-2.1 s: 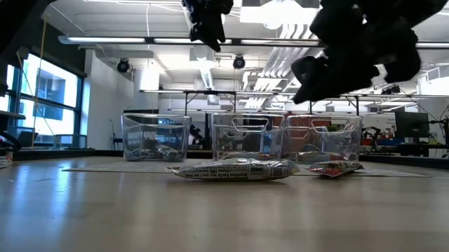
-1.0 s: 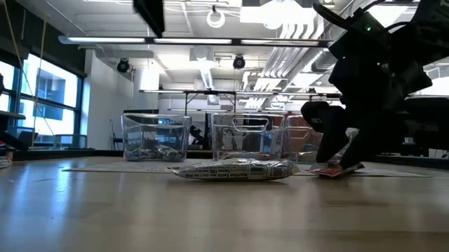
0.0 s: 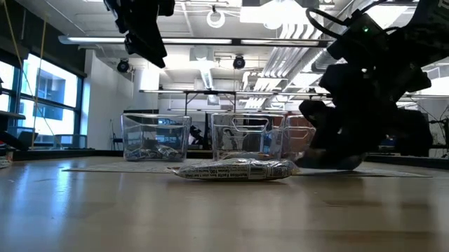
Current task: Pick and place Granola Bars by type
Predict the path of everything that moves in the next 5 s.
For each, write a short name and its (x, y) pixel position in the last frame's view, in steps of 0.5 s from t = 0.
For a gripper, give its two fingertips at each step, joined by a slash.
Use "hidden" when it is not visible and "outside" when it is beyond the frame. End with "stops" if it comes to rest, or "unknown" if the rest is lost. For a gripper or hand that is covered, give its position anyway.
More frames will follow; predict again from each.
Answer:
red and blue granola bar: (328, 160) (316, 101) (312, 88) (311, 123) (306, 141) (306, 150) stops
robot's left gripper: (164, 67)/(165, 57) (164, 67)/(165, 57) (170, 64)/(172, 56) (173, 63)/(175, 54) (173, 63)/(175, 54) (160, 70)/(163, 61) (95, 75)/(110, 67) (0, 75)/(32, 75) outside outside outside
robot's right gripper: (317, 164)/(308, 160) (285, 93)/(283, 91) (299, 85)/(300, 84) (302, 122)/(304, 122) (296, 111)/(300, 111) (291, 40)/(290, 46) (302, 21)/(297, 29) (302, 32)/(297, 40) (303, 38)/(297, 45) (302, 37)/(297, 44) (302, 31)/(297, 38)

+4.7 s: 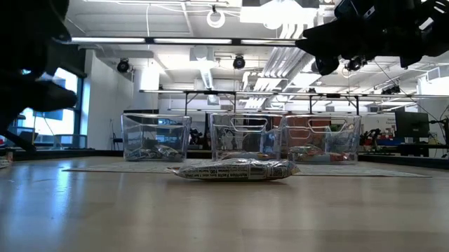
red and blue granola bar: (2, 162) (3, 162) (14, 163) (89, 131) (173, 94) (257, 57) (278, 45) (287, 38) (289, 33) (288, 40) (286, 62)
robot's left gripper: outside outside outside/(17, 176) (96, 151)/(106, 149) (189, 96)/(197, 95) (270, 58)/(274, 48) (272, 53)/(276, 43) (289, 39)/(291, 27) (289, 40)/(291, 28) (288, 43)/(291, 29) (287, 59)/(294, 41)
robot's right gripper: (302, 34)/(297, 41) (301, 29)/(296, 36) (297, 31)/(294, 38) (297, 31)/(294, 38) (300, 49)/(295, 55) (297, 70)/(292, 69) (300, 53)/(294, 52) (312, 36)/(303, 36) (312, 32)/(306, 32) (313, 36)/(309, 36) (294, 74)/(293, 74)

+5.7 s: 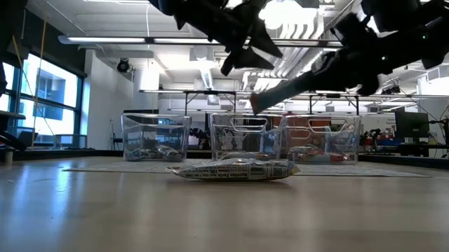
red and blue granola bar: (283, 92) (307, 88) (300, 123) (306, 139) (309, 149) (309, 150) (309, 150) (309, 150) hidden (309, 150) (309, 150)
silver granola bar with nutrition label: (233, 169) (233, 169) (233, 169) (233, 169) (233, 169) (233, 169) (223, 170) (215, 170) (213, 170) (217, 159) (257, 119)
robot's left gripper: (275, 65)/(282, 54) (270, 47)/(276, 36) (267, 52)/(273, 41) (264, 48)/(268, 35) (207, 36)/(210, 23) (156, 37)/(162, 33) (155, 36)/(161, 30) (152, 30)/(157, 23) stops
robot's right gripper: (296, 85)/(296, 85) (316, 83)/(318, 82) (309, 119)/(311, 118) (306, 121)/(310, 119) (275, 67)/(276, 69) (292, 97)/(284, 100) (249, 161)/(236, 157) (233, 150)/(219, 144) (248, 179)/(236, 171) (249, 176)/(240, 172) (270, 106)/(264, 103)

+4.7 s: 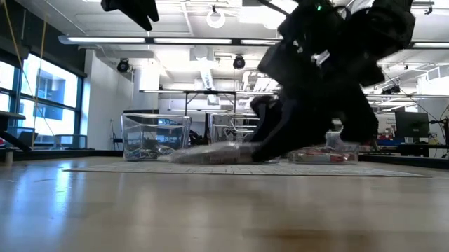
silver granola bar with nutrition label: (219, 153) (290, 89) (294, 76) (264, 87) (251, 124) (241, 131) (237, 132) (236, 130) (235, 127) (236, 132) (238, 138)
robot's right gripper: (253, 157)/(245, 154) (305, 80)/(304, 77) (318, 86)/(321, 86) (275, 83)/(278, 84) (255, 122)/(259, 120) (247, 131)/(251, 129) (248, 125)/(250, 121) (243, 124)/(245, 120) stops

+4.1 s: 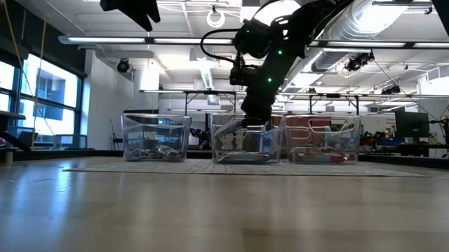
silver granola bar with nutrition label: (235, 127) (237, 133) (238, 139) (240, 145) (241, 147) (241, 150) stops
robot's left gripper: (152, 31)/(159, 23) (146, 28)/(151, 16) (146, 28)/(151, 16) (146, 28)/(151, 16) (146, 28)/(151, 16) (151, 28)/(157, 18) outside outside outside outside outside
robot's right gripper: (244, 124)/(246, 120) (244, 124)/(246, 120) (242, 125)/(244, 122) (244, 126)/(247, 120) (214, 63)/(214, 70) (203, 44)/(197, 55) (201, 53)/(197, 61) (202, 59)/(199, 65) stops

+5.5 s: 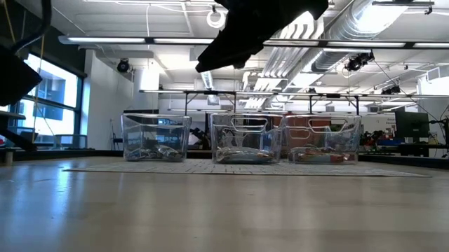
orange and silver granola bar: hidden (133, 104) (226, 95) (232, 130) (236, 148) stops
robot's left gripper: outside (88, 121)/(90, 121) (233, 91)/(236, 90) (232, 121)/(237, 120) (234, 90)/(241, 89) (176, 26)/(181, 21) (132, 32)/(134, 24) (114, 54)/(110, 44) (124, 79)/(118, 72) stops
robot's right gripper: (201, 59)/(199, 65) (250, 67)/(246, 71) (294, 50)/(291, 55) (297, 54)/(295, 58) (296, 50)/(297, 49) (338, 20)/(340, 23) (349, 16)/(345, 25) (354, 41)/(349, 49) (345, 73)/(344, 78) stops

